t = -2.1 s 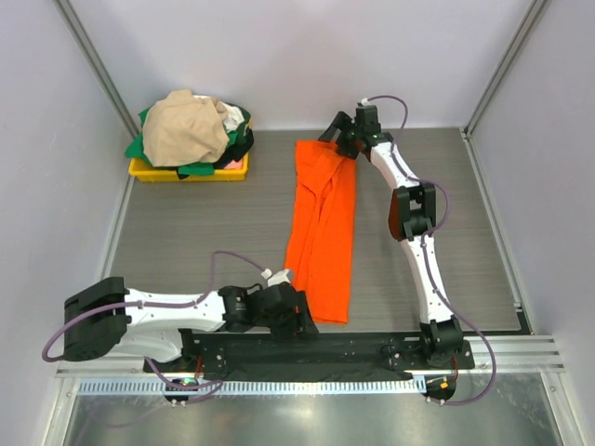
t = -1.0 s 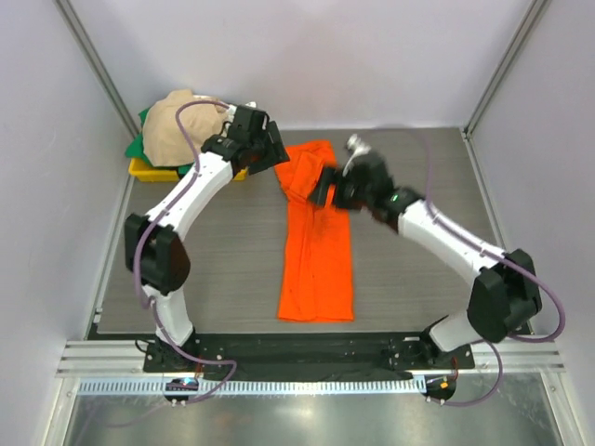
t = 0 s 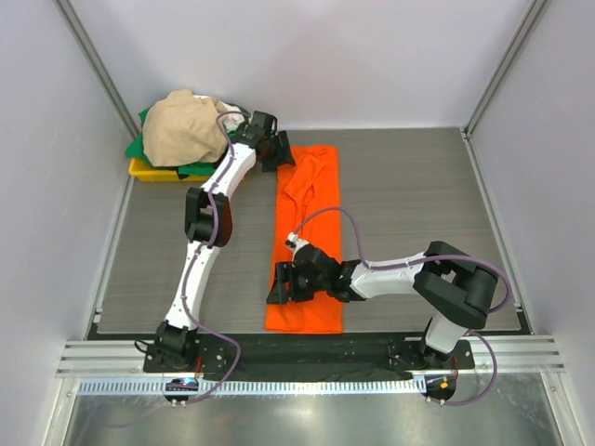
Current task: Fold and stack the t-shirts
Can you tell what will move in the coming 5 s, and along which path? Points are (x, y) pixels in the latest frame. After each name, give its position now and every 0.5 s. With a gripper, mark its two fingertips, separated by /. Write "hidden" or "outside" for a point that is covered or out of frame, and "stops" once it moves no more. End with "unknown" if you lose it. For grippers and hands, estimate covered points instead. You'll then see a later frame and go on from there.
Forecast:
orange t-shirt: (306, 241) (304, 247) (304, 247) (304, 247) (304, 247) (304, 247) (304, 240) (306, 218) (306, 211) stops
robot's left gripper: (279, 170)/(295, 164) (274, 163)/(291, 157) (245, 133)/(270, 123) (227, 286)/(251, 280) (242, 325)/(265, 320) (260, 332)/(276, 328) (281, 319)/(282, 319) (282, 248)/(282, 248) (281, 216)/(281, 216) (277, 209)/(285, 206) (254, 207)/(273, 200)
robot's right gripper: (268, 301)/(285, 299) (262, 309)/(284, 304) (289, 266)/(321, 261) (336, 323)/(358, 327) (330, 334)/(338, 335) (336, 335)/(338, 336) (336, 330)/(337, 330) (334, 255)/(335, 255) (338, 221)/(338, 221) (329, 207)/(341, 211) (345, 204)/(365, 213)

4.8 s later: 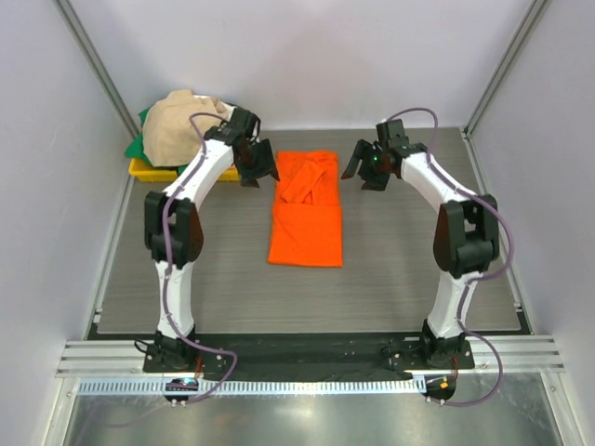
orange t-shirt: (307, 210) (307, 210) (307, 210) (307, 210) (308, 216) (308, 246) (306, 248) (307, 245) (303, 238) (301, 236) (311, 230)
robot's left gripper: (262, 187)/(280, 180) (248, 260)/(266, 252) (259, 263)/(273, 256) (270, 261)/(276, 258) (277, 264)/(277, 264) (290, 302)/(291, 302) (280, 271)/(281, 271) (269, 242)/(270, 241) (257, 196)/(278, 183) (248, 221)/(276, 209) (203, 256)/(233, 246)
robot's right gripper: (342, 179)/(361, 188) (342, 256)/(359, 263) (336, 262)/(342, 265) (336, 263)/(338, 264) (343, 265)/(343, 265) (356, 280)/(356, 280) (362, 253)/(363, 253) (353, 229)/(353, 229) (327, 178)/(355, 184) (329, 211)/(354, 216) (325, 227)/(326, 227)

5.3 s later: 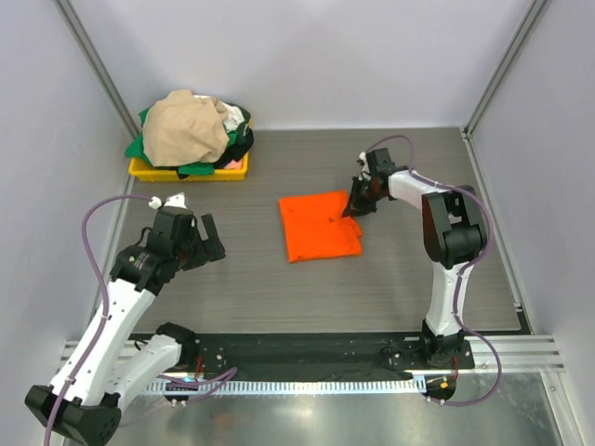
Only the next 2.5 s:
orange t-shirt: (319, 226) (403, 174) (431, 155) (443, 151) stops
robot's left gripper: (191, 258)/(223, 248) (184, 254)/(216, 244) (184, 255)/(216, 244) (183, 254)/(215, 244) (183, 254)/(214, 243) (177, 252)/(210, 241)
robot's right gripper: (347, 215)/(347, 215) (428, 167)/(428, 167) (458, 146)/(458, 146) (457, 132)/(484, 141) (403, 118)/(435, 130) (331, 263)/(360, 262)

